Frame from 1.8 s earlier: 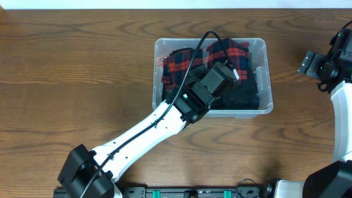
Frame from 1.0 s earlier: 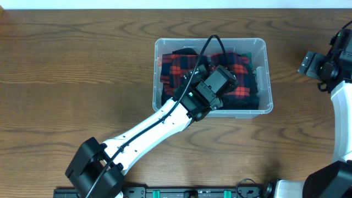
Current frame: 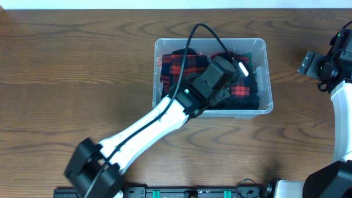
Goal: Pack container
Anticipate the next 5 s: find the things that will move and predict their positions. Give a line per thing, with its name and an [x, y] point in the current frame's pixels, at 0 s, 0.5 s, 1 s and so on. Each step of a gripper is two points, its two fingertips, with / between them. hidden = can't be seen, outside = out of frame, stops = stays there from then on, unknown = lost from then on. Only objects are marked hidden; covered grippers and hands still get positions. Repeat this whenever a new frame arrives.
robot's left gripper: [222, 77]/[222, 77] [223, 78]/[223, 78] [140, 20]/[164, 30] [74, 42]/[107, 46] [76, 54]/[108, 59] stops
robot's right gripper: [308, 64]/[340, 75] [308, 64]/[340, 75] [308, 64]/[340, 75] [308, 64]/[340, 75] [308, 64]/[340, 75] [308, 64]/[340, 75] [299, 61]/[332, 70] [289, 59]/[331, 64] [307, 111]/outside [280, 120]/[318, 121] [264, 105]/[296, 104]

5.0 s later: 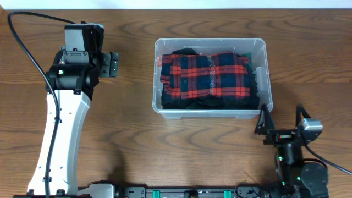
robot's left gripper: [76, 54]/[108, 59] [76, 54]/[108, 59] [76, 54]/[108, 59] [76, 54]/[108, 59] [76, 54]/[108, 59] [76, 54]/[108, 59] [73, 60]/[106, 65] [82, 105]/[113, 109] [102, 107]/[130, 112] [104, 108]/[132, 113] [103, 110]/[131, 114]
robot's right gripper: [265, 105]/[297, 104] [260, 105]/[290, 105] [252, 109]/[283, 105] [249, 113]/[279, 108] stops

